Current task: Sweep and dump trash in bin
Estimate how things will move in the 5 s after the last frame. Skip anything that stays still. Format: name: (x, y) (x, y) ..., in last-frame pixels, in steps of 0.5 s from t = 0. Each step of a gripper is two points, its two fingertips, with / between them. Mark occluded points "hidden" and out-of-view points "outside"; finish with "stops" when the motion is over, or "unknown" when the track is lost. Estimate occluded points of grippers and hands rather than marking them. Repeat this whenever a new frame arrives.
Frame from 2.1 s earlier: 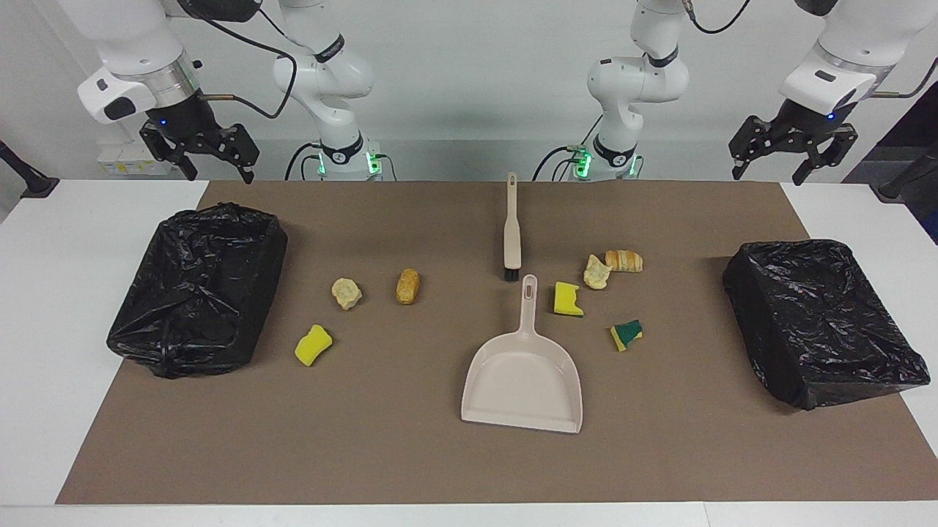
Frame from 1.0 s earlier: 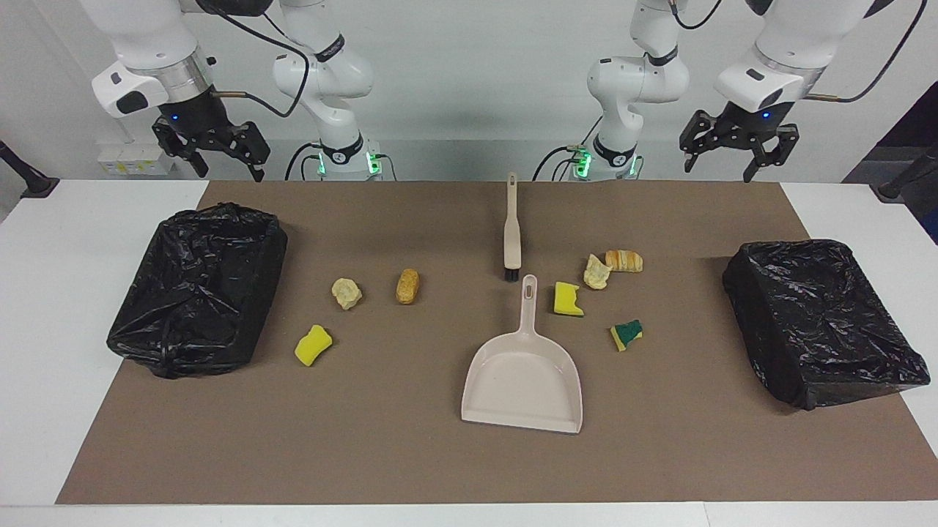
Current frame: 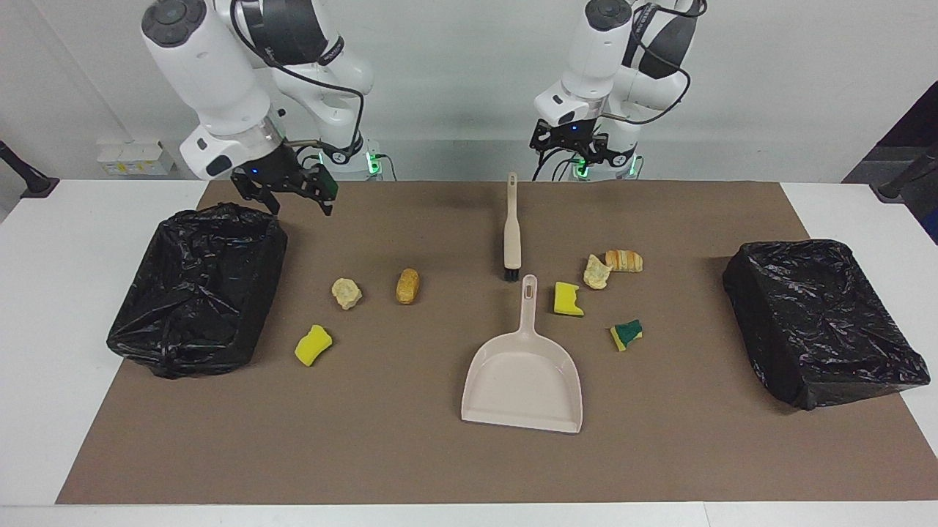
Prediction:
beige dustpan: (522, 375) (522, 375) (522, 375) (522, 375) (521, 375) (507, 374) (495, 375) (483, 360) (480, 321) (476, 295) (469, 287)
beige hand brush: (511, 233) (511, 233) (511, 233) hidden hidden hidden (572, 253) (641, 293) (695, 331) (676, 334) (642, 316)
robot's left gripper: (542, 163)/(581, 172) (502, 169)/(538, 178) (493, 197)/(525, 203) (500, 204)/(518, 207) (503, 204)/(517, 206) (514, 206)/(524, 208) (575, 216)/(586, 219) (641, 250)/(653, 253) (693, 290)/(706, 293) (676, 295)/(688, 298) (644, 278)/(656, 281)
robot's right gripper: (279, 211)/(327, 212) (383, 254)/(427, 260) (446, 269)/(486, 278) (488, 288)/(528, 296) (497, 302)/(534, 309) (509, 306)/(524, 308) (489, 309)/(504, 309) (441, 296)/(454, 290) (419, 286)/(427, 275) (414, 278)/(418, 266) (407, 273)/(410, 260)

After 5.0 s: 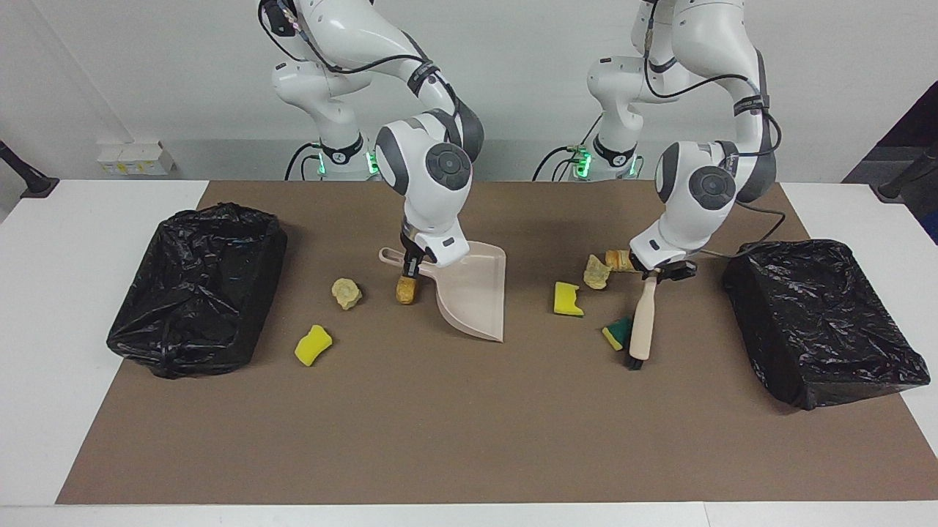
beige hand brush: (643, 316) (593, 300) (545, 285) (517, 263) (555, 249) (628, 240) (670, 231) (650, 248) (596, 258) (542, 263) (501, 255)
notched yellow sponge: (567, 299) (554, 293) (521, 275) (487, 271) (470, 273) (475, 271) (475, 271) (475, 271) (475, 270) (462, 272) (447, 276)
green and yellow sponge: (617, 335) (571, 324) (524, 307) (494, 287) (507, 282) (513, 280) (513, 280) (513, 280) (513, 280) (493, 284) (463, 293)
pale bread chunk: (595, 272) (595, 272) (595, 272) (595, 272) (595, 272) (595, 272) (595, 272) (592, 274) (564, 285) (523, 296) (487, 304)
striped croissant piece: (624, 261) (624, 261) (624, 261) (624, 261) (624, 261) (624, 261) (624, 261) (619, 261) (570, 266) (524, 266) (482, 261)
robot's left gripper: (645, 278)/(657, 281) (589, 263)/(600, 265) (541, 247)/(551, 249) (501, 230)/(511, 233) (548, 203)/(559, 204) (620, 207)/(630, 205) (644, 201)/(653, 196) (616, 227)/(625, 223) (568, 241)/(577, 239) (524, 237)/(534, 237) (483, 227)/(493, 228)

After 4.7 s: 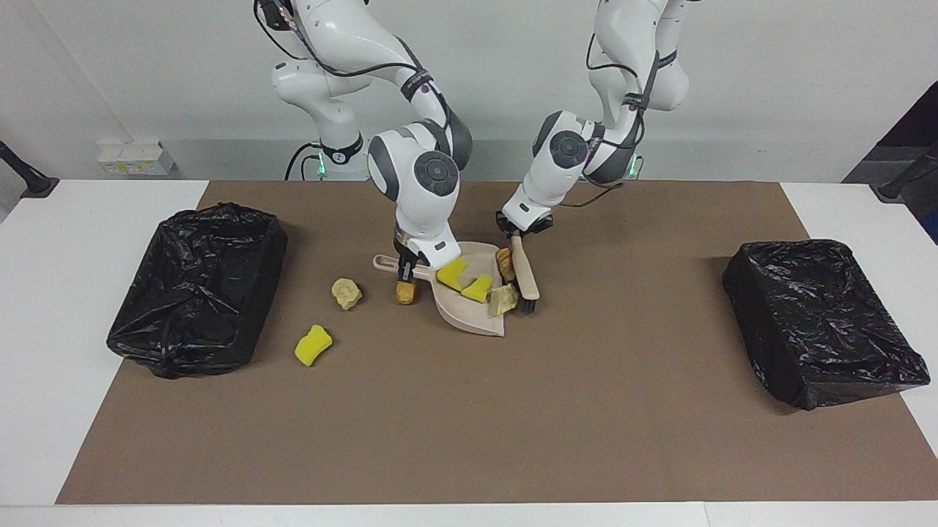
beige dustpan: (465, 285) (457, 283) (443, 283) (382, 278) (278, 270) (181, 261) (142, 244) (130, 231) (142, 233) (228, 269) (300, 312)
beige hand brush: (520, 262) (489, 251) (513, 227) (539, 219) (518, 208) (497, 199) stops
notched yellow sponge: (451, 274) (444, 278) (430, 277) (370, 271) (265, 262) (169, 252) (145, 240) (207, 277) (205, 269) hidden hidden
green and yellow sponge: (478, 288) (453, 296) (438, 296) (379, 292) (270, 282) (171, 271) (151, 263) (211, 300) (211, 302) hidden hidden
pale bread chunk: (503, 300) (477, 306) (462, 305) (406, 298) (296, 291) (195, 283) (179, 270) (243, 262) (243, 262) hidden hidden
striped croissant piece: (507, 265) (466, 259) (453, 260) (396, 254) (300, 247) (210, 239) (186, 235) (234, 302) (234, 302) hidden hidden
robot's left gripper: (508, 237)/(518, 238) (477, 222)/(486, 224) (497, 196)/(507, 196) (527, 186)/(538, 185) (499, 178)/(509, 179) (488, 173)/(497, 173) (485, 172)/(494, 173) (477, 174)/(501, 175) (505, 201)/(541, 202) (588, 218)/(631, 222) (663, 184)/(712, 191)
robot's right gripper: (402, 278)/(404, 265) (396, 275)/(398, 262) (379, 271)/(382, 258) (310, 271)/(314, 257) (181, 260)/(188, 246) (87, 235)/(97, 222) (50, 217)/(58, 203) (28, 199)/(37, 184) (43, 191)/(54, 178) (149, 213)/(164, 203) (259, 239)/(276, 234)

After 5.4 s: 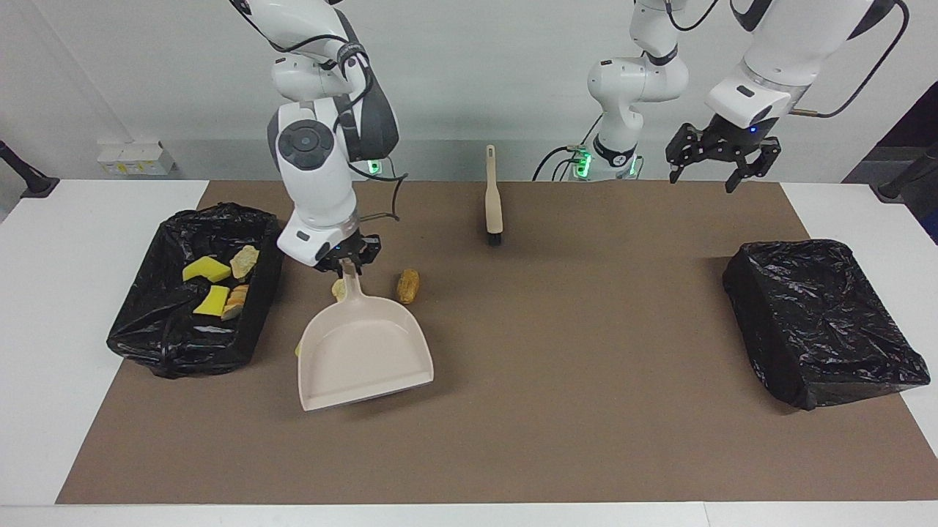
beige dustpan: (362, 348) (449, 360) (502, 378) stops
robot's left gripper: (677, 180)/(728, 188) (694, 190)/(747, 198) (706, 188)/(759, 195) (704, 187)/(756, 194) (701, 187)/(754, 194) (702, 187)/(755, 194) (694, 186)/(748, 194) (680, 189)/(733, 198) (666, 205)/(719, 215) (583, 232)/(630, 245) (517, 266)/(559, 277)
robot's right gripper: (343, 275)/(359, 272) (438, 289)/(453, 288) (494, 312)/(508, 311) (490, 312)/(512, 312) (479, 298)/(523, 298) (482, 246)/(523, 245) (482, 202)/(519, 207) (478, 175)/(512, 179) (480, 175)/(509, 177) (486, 175)/(497, 175) (486, 175)/(495, 175)

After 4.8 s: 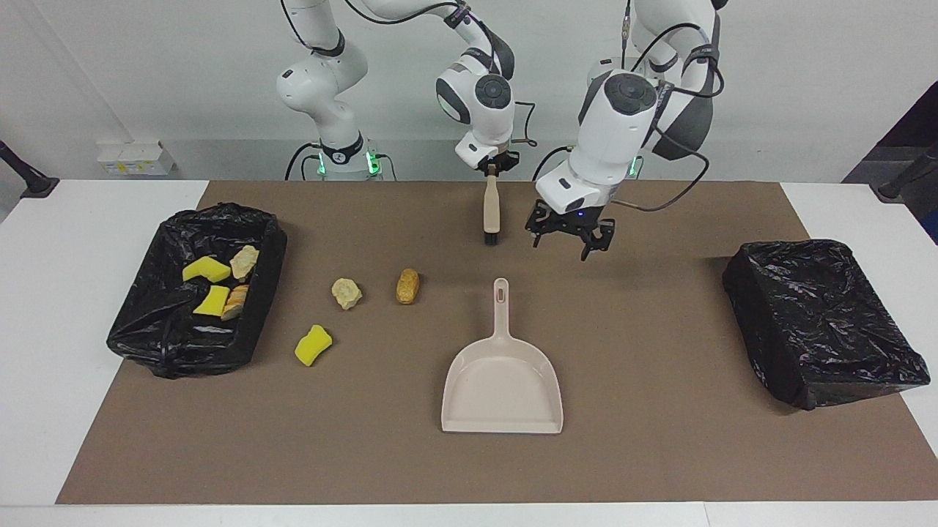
beige dustpan: (501, 381) (501, 381) (501, 381) (500, 381) (520, 346) (525, 300) (506, 273) (491, 262) (497, 266) (499, 272) (501, 280)
beige hand brush: (491, 201) (471, 198) (405, 207) (336, 244) (295, 289) (295, 317) (336, 311) (392, 295) (448, 277) (455, 263) (385, 262)
yellow sponge piece: (312, 344) (312, 344) (312, 344) (312, 344) (312, 344) (320, 342) (352, 334) (409, 317) (472, 298) (497, 299) (507, 307)
brown toy potato: (407, 285) (407, 285) (407, 285) (407, 285) (407, 285) (407, 285) (407, 285) (423, 280) (462, 265) (473, 264) (477, 273)
robot's left gripper: (537, 246)/(581, 258) (496, 290)/(537, 298) (478, 311)/(515, 316) (502, 320)/(516, 322) (558, 288)/(570, 295) (577, 256)/(584, 267) (547, 241)/(553, 252) (538, 234)/(543, 245) (540, 237)/(545, 246) (542, 243)/(548, 252) (547, 250)/(554, 259)
robot's right gripper: (487, 175)/(496, 175) (470, 169)/(479, 169) (404, 173)/(414, 175) (327, 211)/(338, 212) (280, 248)/(292, 249) (277, 277)/(289, 277) (337, 270)/(348, 270) (384, 258)/(395, 259) (440, 240)/(450, 239) (455, 224)/(465, 221) (381, 225)/(392, 224)

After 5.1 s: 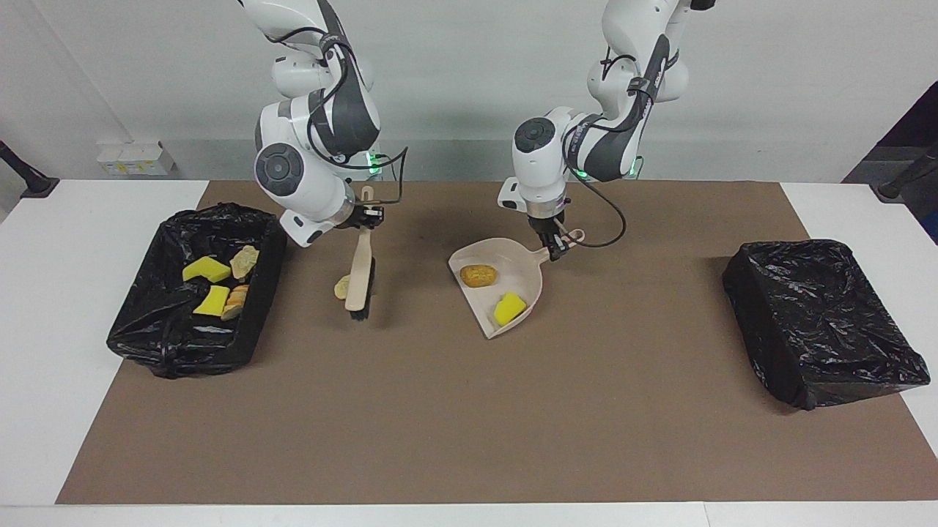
beige dustpan: (501, 283) (502, 283) (503, 283) (503, 283) (503, 286) (500, 287) (507, 293) (534, 292) (630, 287) (735, 283) (811, 277)
beige hand brush: (361, 263) (327, 253) (359, 253) (410, 257) (465, 253) (467, 255) (412, 248) (390, 243) (430, 232) (469, 221) (494, 212)
yellow sponge piece: (509, 309) (511, 309) (511, 309) (511, 309) (511, 312) (504, 313) (513, 322) (540, 322) (643, 317) (756, 312) (838, 305)
pale round bread chunk: (352, 285) (352, 285) (382, 283) (428, 279) (491, 274) (490, 275) (500, 283) (523, 279) (616, 272) (716, 266) (786, 259)
brown toy potato: (478, 275) (479, 275) (480, 275) (483, 275) (516, 280) (516, 286) (526, 294) (553, 294) (650, 288) (754, 282) (828, 275)
robot's left gripper: (548, 251)/(554, 260) (549, 251)/(556, 260) (549, 251)/(556, 260) (550, 251)/(556, 260) (549, 253)/(556, 262) (549, 260)/(554, 269) (560, 271)/(565, 280) (593, 271)/(599, 282) (678, 263)/(685, 273) (797, 253)/(810, 263) (879, 242)/(894, 252)
robot's right gripper: (358, 226)/(368, 226) (318, 210)/(328, 211) (355, 215)/(365, 216) (410, 223)/(420, 223) (460, 219)/(469, 217) (460, 220)/(468, 217) (402, 212)/(412, 210) (383, 204)/(394, 203) (431, 197)/(442, 197) (461, 183)/(471, 182) (492, 184)/(501, 183)

